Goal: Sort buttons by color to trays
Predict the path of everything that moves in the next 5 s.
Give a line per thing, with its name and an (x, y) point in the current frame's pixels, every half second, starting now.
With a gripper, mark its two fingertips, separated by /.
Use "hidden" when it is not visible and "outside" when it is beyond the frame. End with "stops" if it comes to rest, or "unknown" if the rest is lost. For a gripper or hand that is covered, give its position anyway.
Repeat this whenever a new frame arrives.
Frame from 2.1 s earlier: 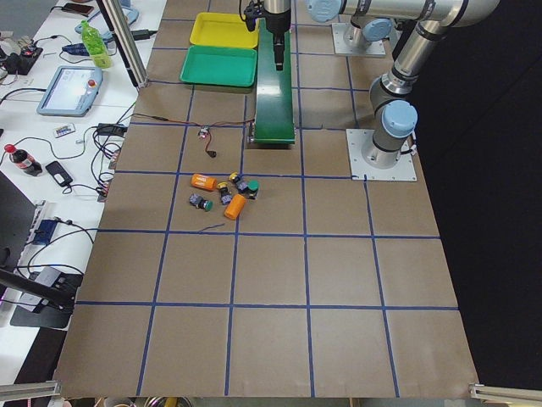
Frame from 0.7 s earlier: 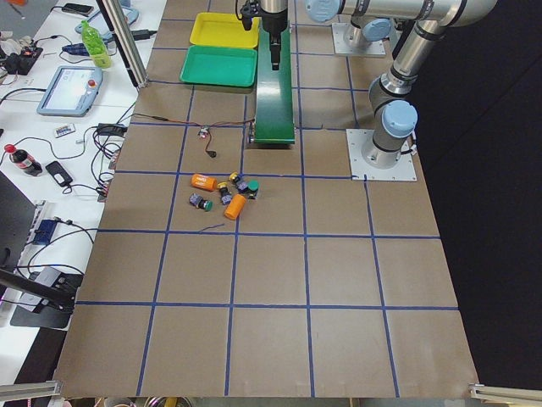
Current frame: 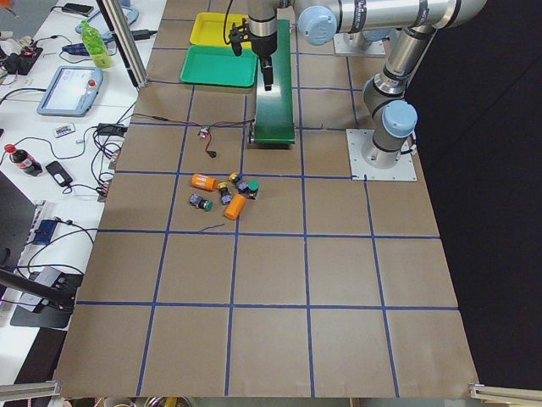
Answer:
orange cylinder with white print: (203, 181) (203, 181) (203, 181) (203, 181) (203, 181) (203, 181) (206, 177) (221, 153) (236, 128) (250, 121) (264, 121)
robot's left gripper: (265, 94)/(262, 75) (242, 120)/(241, 101) (217, 154)/(220, 135) (203, 171)/(208, 152) (199, 181)/(206, 162) (200, 188)/(207, 169) (202, 185)/(206, 175) (205, 159)/(210, 149) (233, 127)/(239, 118) (252, 123)/(259, 115) (264, 123)/(272, 116)

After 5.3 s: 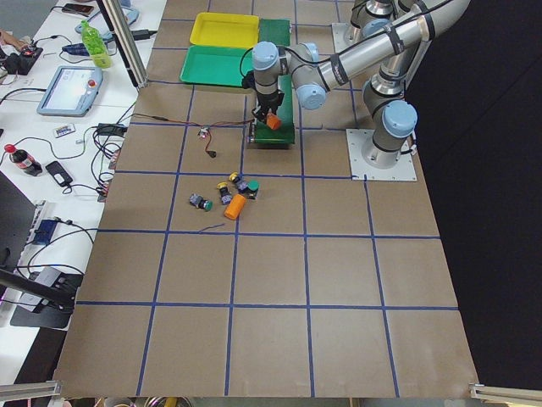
orange cylinder with white print: (271, 120) (272, 121) (275, 116) hidden hidden (277, 104) (277, 101) (277, 99) (277, 96) (276, 93) (276, 91)
robot's left gripper: (266, 122)/(275, 116) (266, 122)/(278, 114) (255, 115)/(270, 101) (237, 130)/(249, 112) (232, 173)/(239, 152) (226, 193)/(235, 172) (223, 204)/(232, 184) (225, 210)/(235, 191) (226, 212)/(236, 193) (227, 213)/(238, 194) (230, 214)/(240, 196)

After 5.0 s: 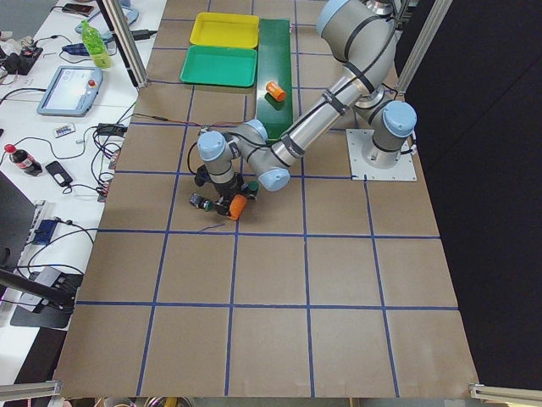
orange cylinder with white print: (276, 91) hidden hidden hidden (275, 79) (275, 77) (275, 74) hidden hidden hidden (274, 64)
plain orange cylinder: (236, 207) (243, 177) (250, 147) (256, 117) (269, 117) (273, 116) (275, 115) (275, 112) (275, 109) (275, 106) (274, 102)
robot's left gripper: (230, 214)/(240, 196) (226, 206)/(236, 189) (226, 156)/(231, 138) (255, 124)/(256, 107) (268, 125)/(269, 108) (274, 125)/(274, 108) (262, 120)/(262, 101) (253, 159)/(256, 138) (250, 189)/(257, 168) (250, 196)/(256, 176) (251, 192)/(254, 184)

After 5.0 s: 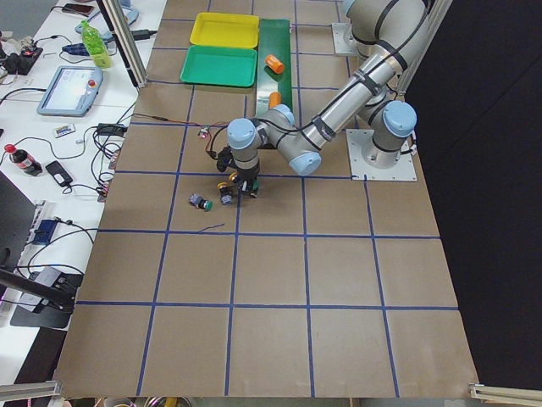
orange cylinder with white print: (274, 64) hidden hidden hidden hidden hidden hidden (274, 44) (274, 42) (274, 40) (274, 38)
plain orange cylinder: (274, 103) (274, 99) (274, 96) (274, 93) (274, 89) (274, 86) (274, 83) (274, 80) (274, 77) (274, 75) (274, 72)
green push button: (252, 189) (254, 161) (255, 133) (263, 122) (267, 118) (269, 116) (270, 115) hidden hidden hidden (270, 101)
robot's left gripper: (252, 192)/(254, 184) (247, 178)/(249, 170) (252, 140)/(253, 132) (263, 123)/(263, 116) (268, 122)/(269, 114) (266, 122)/(267, 105) (244, 127)/(245, 108) (216, 167)/(221, 148) (192, 197)/(202, 178) (195, 210)/(205, 191) (200, 210)/(206, 197)

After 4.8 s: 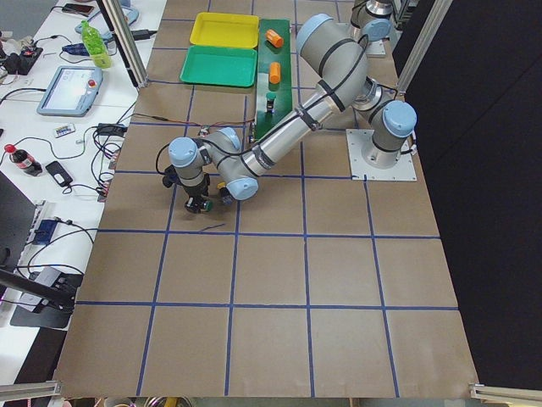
orange cylinder with white print: (274, 38) (274, 36) (274, 35) (274, 32) (274, 29) (274, 27) (274, 24) (274, 22) (274, 19) stops
plain orange cylinder: (274, 73) (274, 71) (274, 69) hidden hidden hidden hidden hidden hidden (274, 49) (274, 47)
green push button: (270, 102) (270, 99) (270, 97) hidden hidden hidden hidden hidden hidden (271, 75) (271, 72)
green push button: (201, 203) (203, 188) (207, 173) (232, 152) (257, 132) (268, 122) (268, 119) (268, 116) (268, 112) (268, 109) (268, 106)
robot's left gripper: (198, 212)/(207, 193) (201, 200)/(205, 191) (221, 152)/(223, 143) (258, 130)/(258, 122) (271, 129)/(271, 121) (269, 128)/(268, 111) (243, 129)/(245, 110) (225, 170)/(234, 150) (212, 195)/(228, 178) (216, 203)/(233, 186) (219, 205)/(233, 191)

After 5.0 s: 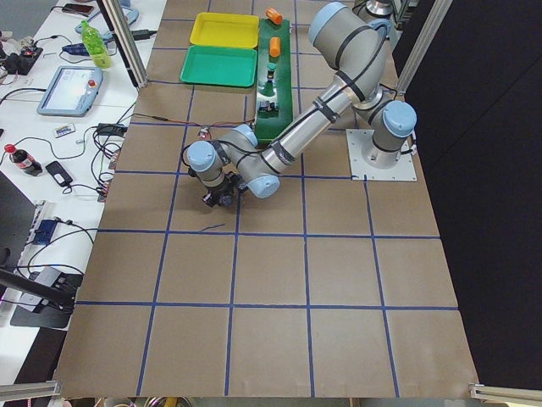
orange cylinder with white print: (274, 15) (273, 13) (270, 11) (264, 11) (262, 11) stops
plain orange cylinder: (274, 47) (274, 45) (274, 42) (274, 39) (274, 37) (274, 34) (274, 32) (274, 30) (274, 28) (274, 26) (274, 23)
green push button: (271, 72) (271, 70) (271, 68) hidden hidden hidden hidden hidden (271, 50) stops
green push button: (268, 106) (268, 103) (268, 101) hidden hidden hidden hidden hidden (268, 81) (268, 79) (268, 76)
yellow push button: (224, 193) (222, 181) (225, 160) (238, 131) (252, 128) (266, 126) (274, 124) (274, 121) hidden hidden hidden
robot's left gripper: (218, 205)/(233, 190) (219, 199)/(227, 190) (227, 159)/(231, 149) (254, 133)/(254, 123) (275, 130)/(272, 121) (279, 131)/(274, 122) (263, 130)/(256, 112) (242, 150)/(244, 131) (236, 179)/(248, 160) (239, 188)/(251, 170) (239, 189)/(248, 178)
robot's right gripper: outside outside outside outside outside outside outside outside (266, 1)/outside (265, 29)/(266, 17) (268, 42)/(268, 30)

